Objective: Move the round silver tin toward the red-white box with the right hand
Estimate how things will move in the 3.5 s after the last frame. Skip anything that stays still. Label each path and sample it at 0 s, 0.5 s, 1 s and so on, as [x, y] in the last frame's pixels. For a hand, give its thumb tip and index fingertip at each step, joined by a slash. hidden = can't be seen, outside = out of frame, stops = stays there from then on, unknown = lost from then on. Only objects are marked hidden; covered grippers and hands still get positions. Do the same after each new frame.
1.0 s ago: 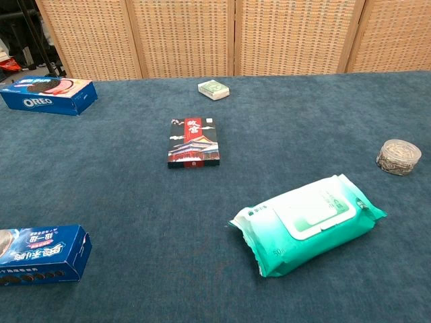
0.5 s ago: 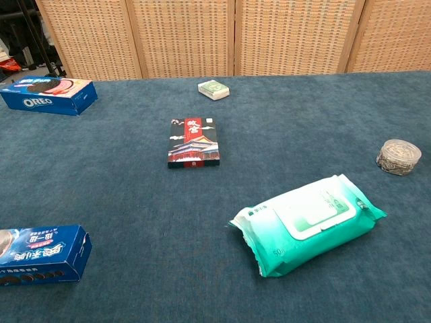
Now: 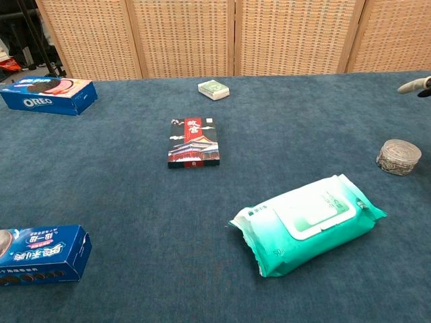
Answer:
round clear tin of silver clips: [399, 157] [399, 157] [391, 155] [338, 127] [256, 153] [205, 173] [190, 182] [189, 183]
white and black robot hand: [430, 144]/[399, 91] [419, 173]/[380, 118] [394, 170]/[378, 141] [341, 144]/[326, 112] [260, 172]/[241, 138] [209, 193]/[192, 159] [197, 198]/[171, 159] [192, 187]/[155, 137]

